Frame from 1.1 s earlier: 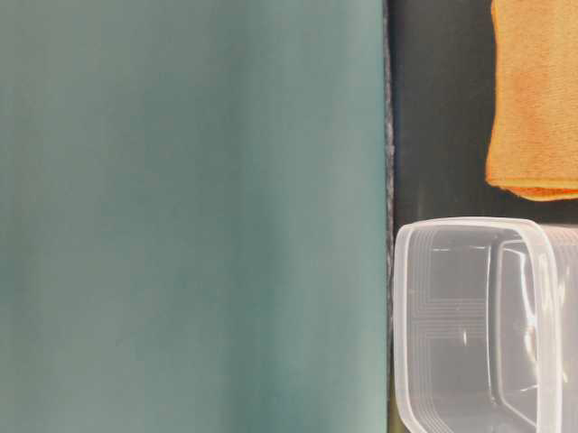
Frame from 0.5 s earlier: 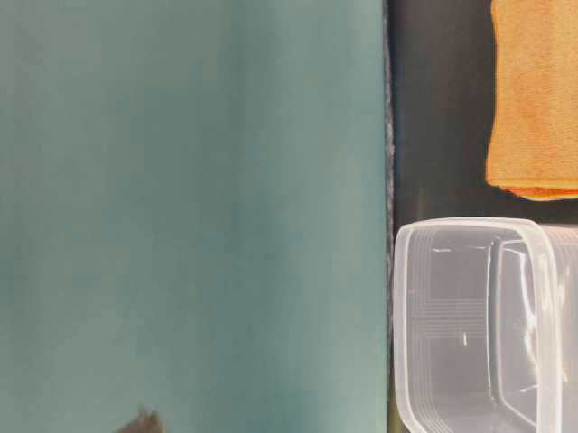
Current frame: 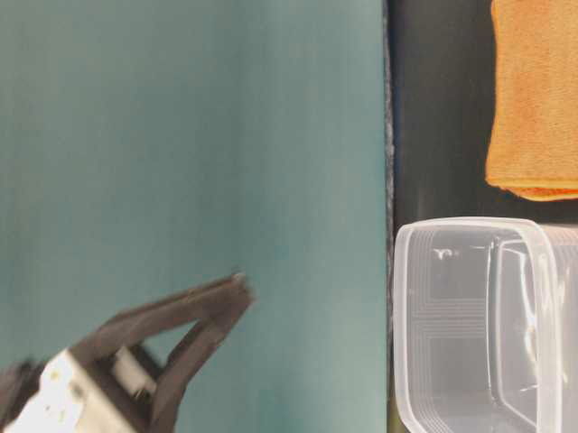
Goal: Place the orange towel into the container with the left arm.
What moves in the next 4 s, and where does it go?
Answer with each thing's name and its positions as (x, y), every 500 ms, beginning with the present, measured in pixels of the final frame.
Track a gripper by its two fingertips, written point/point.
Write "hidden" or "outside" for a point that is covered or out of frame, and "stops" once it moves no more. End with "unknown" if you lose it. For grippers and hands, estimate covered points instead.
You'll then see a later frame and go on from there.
orange towel: (536, 97) (536, 97) (536, 97) (535, 92) (407, 123) (266, 239) (351, 331) (419, 333) (447, 334)
black robot gripper: (240, 275)/(251, 296) (443, 66)/(454, 88) outside outside (386, 70)/(390, 85) (227, 222)/(232, 236) (316, 326)/(322, 340) (375, 324)/(384, 343) (381, 318)/(396, 342)

